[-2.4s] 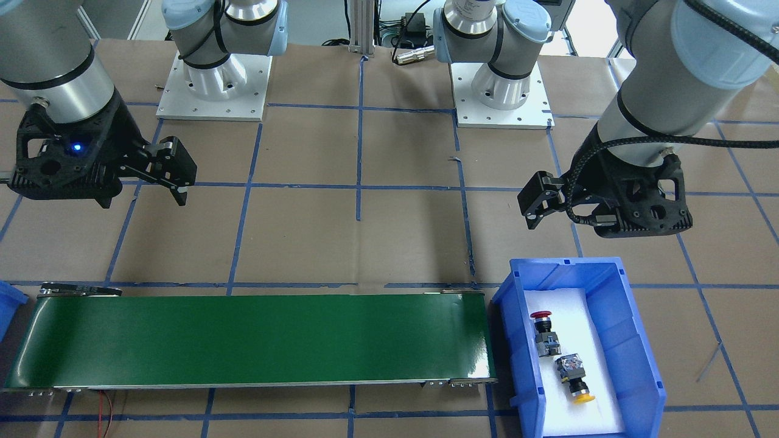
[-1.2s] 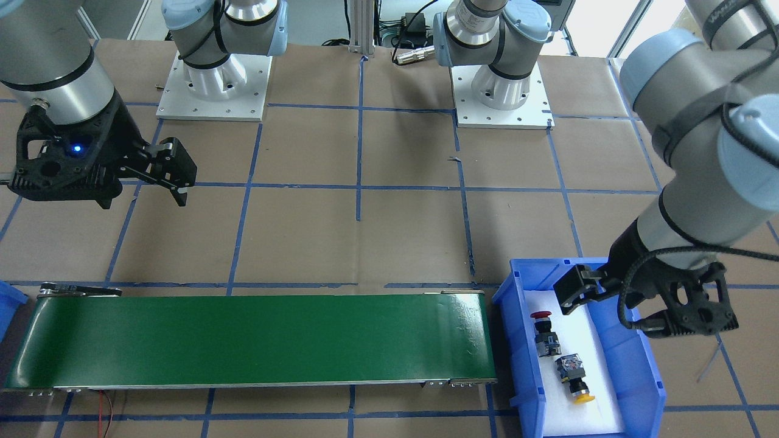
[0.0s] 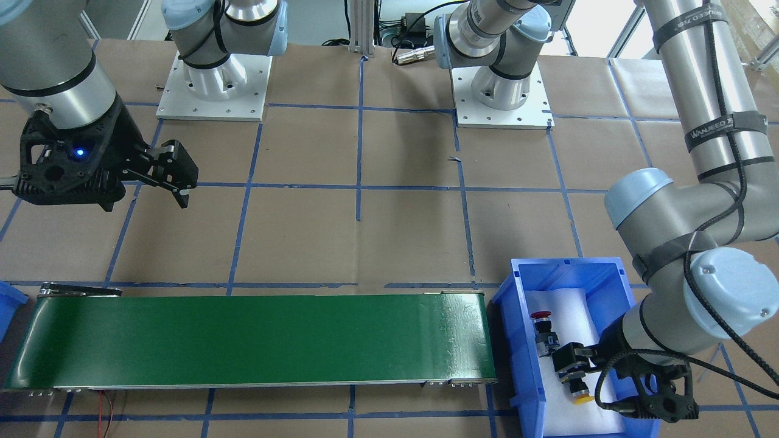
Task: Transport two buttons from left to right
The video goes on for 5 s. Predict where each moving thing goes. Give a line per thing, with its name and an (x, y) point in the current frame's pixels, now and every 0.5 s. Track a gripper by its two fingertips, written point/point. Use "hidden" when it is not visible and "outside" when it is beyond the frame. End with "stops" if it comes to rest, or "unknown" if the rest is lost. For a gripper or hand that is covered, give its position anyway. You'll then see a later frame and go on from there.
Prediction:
yellow push button: (575, 377) (575, 377) (575, 377) (574, 377) (573, 378) (580, 360) (595, 328) (527, 324) hidden hidden hidden
robot's left gripper: (615, 372)/(562, 371) (601, 388)/(551, 387) (597, 385)/(549, 385) (595, 385)/(550, 385) (577, 386)/(559, 386) (593, 375)/(575, 375) (606, 334)/(586, 334) (540, 328)/(519, 329) (480, 358)/(460, 359) (460, 364)/(440, 365) (488, 358)/(437, 362)

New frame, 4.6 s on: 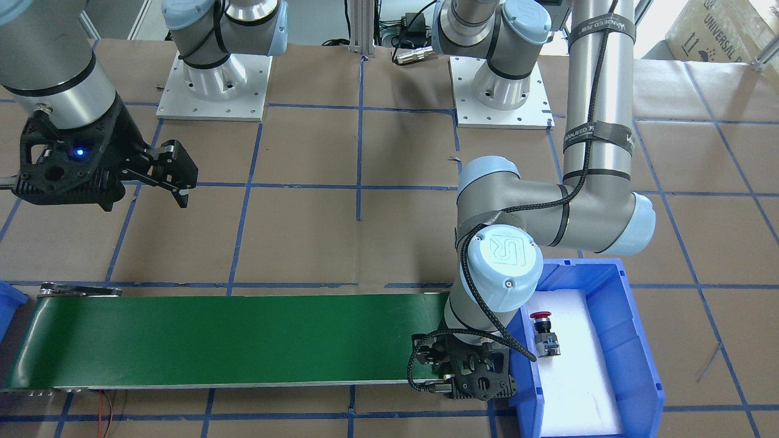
yellow push button: hidden hidden (457, 365) (449, 365) (441, 366) (433, 366) (426, 366) (418, 366) (410, 366) (402, 366) (394, 366)
robot's left gripper: (462, 363)/(439, 364) (496, 358)/(442, 361) (588, 358)/(530, 358) (617, 362)/(560, 359) (628, 365)/(574, 360) (610, 351)/(559, 348) (597, 345)/(550, 341) (584, 340)/(550, 338) (574, 337)/(540, 336) stops

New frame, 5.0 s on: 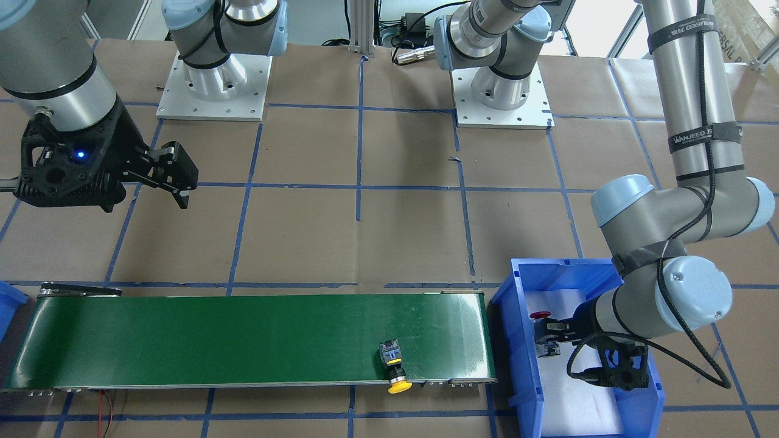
yellow push button: (394, 366) (386, 366) (378, 366) (369, 366) (362, 366) (355, 366) (347, 367) (338, 368) (331, 368) (324, 369) (316, 369)
red push button: (544, 333) (547, 335) (550, 336) (554, 337) (550, 322) (546, 307) (518, 304) (475, 316) (459, 325) (443, 333) (434, 335)
robot's left gripper: (571, 339)/(539, 337) (569, 339)/(538, 338) (561, 340)/(541, 340) (563, 344)/(547, 343) (580, 327)/(562, 327) (584, 306)/(565, 307) (527, 308)/(508, 310) (486, 330)/(468, 332) (494, 337)/(460, 339) (531, 339)/(478, 341) (572, 307)/(514, 308)
robot's right gripper: (183, 204)/(115, 207) (183, 204)/(115, 207) (189, 202)/(122, 206) (193, 200)/(128, 203) (193, 202)/(127, 205) (218, 242)/(154, 248) (286, 297)/(228, 308) (324, 320)/(269, 328) (335, 330)/(281, 337) (338, 346)/(284, 352) (339, 354)/(285, 361)

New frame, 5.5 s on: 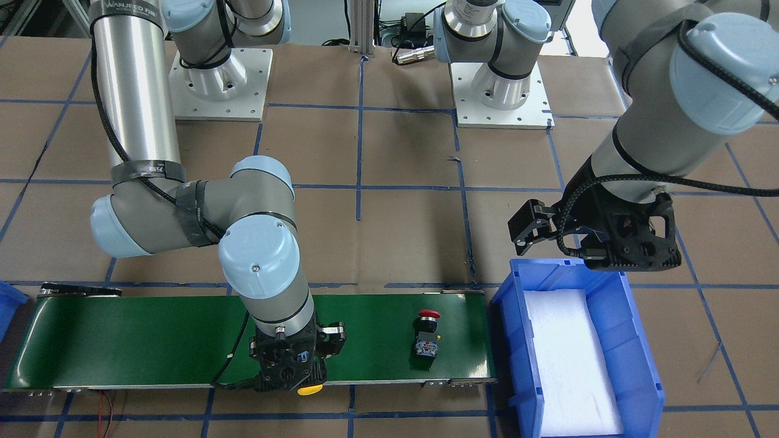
yellow push button: (307, 369) (199, 360) (91, 351) (7, 344) hidden hidden hidden hidden hidden hidden hidden
red push button: (426, 335) (419, 335) (411, 335) (404, 335) (397, 335) (389, 335) (382, 335) (374, 335) (366, 335) (358, 335) (351, 335)
robot's left gripper: (579, 250)/(520, 250) (589, 224)/(527, 224) (590, 213)/(527, 212) (589, 208)/(527, 208) (590, 208)/(527, 207) (591, 208)/(528, 208) (591, 210)/(528, 210) stops
robot's right gripper: (327, 361)/(295, 366) (275, 370)/(255, 376) (140, 367)/(116, 375) outside outside outside outside outside outside outside outside

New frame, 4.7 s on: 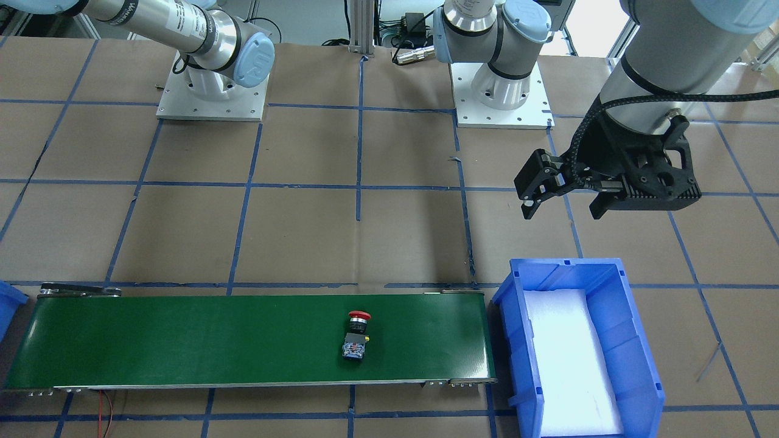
red push button: (355, 335) (347, 335) (339, 335) (331, 336) (324, 336) (316, 336) (309, 336) (300, 336) (292, 336) (284, 336) (276, 336)
robot's left gripper: (589, 215)/(527, 215) (589, 215)/(527, 215) (589, 215)/(527, 215) (589, 215)/(527, 216) (589, 216)/(528, 216) (597, 216)/(536, 218) stops
robot's right gripper: outside outside outside outside outside (52, 342)/(0, 359) (169, 342)/(122, 349) (236, 340)/(192, 341) (261, 341)/(217, 339) (280, 346)/(237, 342) (282, 358)/(240, 350)

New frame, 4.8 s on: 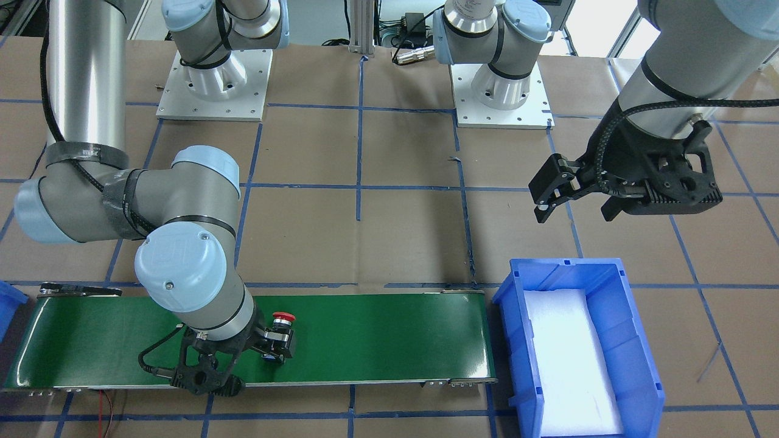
red push button: (279, 336) (271, 336) (263, 337) (244, 340) hidden hidden hidden hidden hidden hidden hidden
robot's right gripper: (282, 355)/(240, 347) (282, 360)/(241, 352) (279, 359)/(244, 353) (264, 359)/(242, 356) (189, 368)/(164, 368) (51, 360)/(21, 364) outside outside outside outside outside

